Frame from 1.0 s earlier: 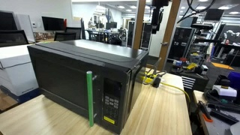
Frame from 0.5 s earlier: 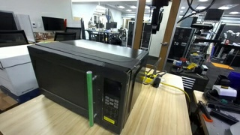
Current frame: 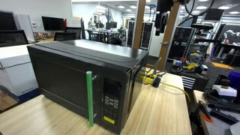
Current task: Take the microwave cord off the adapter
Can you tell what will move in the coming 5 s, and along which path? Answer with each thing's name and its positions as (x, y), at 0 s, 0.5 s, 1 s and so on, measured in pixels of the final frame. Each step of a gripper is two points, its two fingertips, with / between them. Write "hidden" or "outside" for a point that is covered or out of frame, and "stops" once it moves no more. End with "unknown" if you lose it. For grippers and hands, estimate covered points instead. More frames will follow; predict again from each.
grey power cord with plug: (154, 70) (154, 70) (154, 70) (154, 70) (154, 70) (154, 71) (154, 72) (154, 73) (154, 72) (154, 70) (156, 66)
black robot gripper: (157, 36)/(162, 33) (157, 41)/(166, 39) (156, 47)/(168, 46) (155, 55)/(167, 55) (154, 62)/(165, 63) (152, 68)/(163, 69) (151, 71)/(161, 72) (152, 72)/(159, 73) (153, 73)/(157, 73) (154, 67)/(157, 68) (157, 55)/(160, 56)

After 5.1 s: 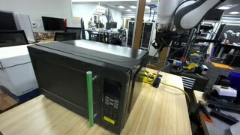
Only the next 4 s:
grey power cord with plug: (156, 65) (156, 61) (156, 64) (156, 69) (156, 75) (155, 79) (155, 83) (154, 85) (154, 85)
black robot gripper: (157, 54)/(160, 54) (155, 48)/(158, 48) (155, 49)/(159, 49) (157, 54)/(160, 54) (158, 58)/(162, 58) (159, 61)/(164, 61) (159, 64)/(167, 64) (161, 60)/(169, 59) (162, 50)/(172, 49)

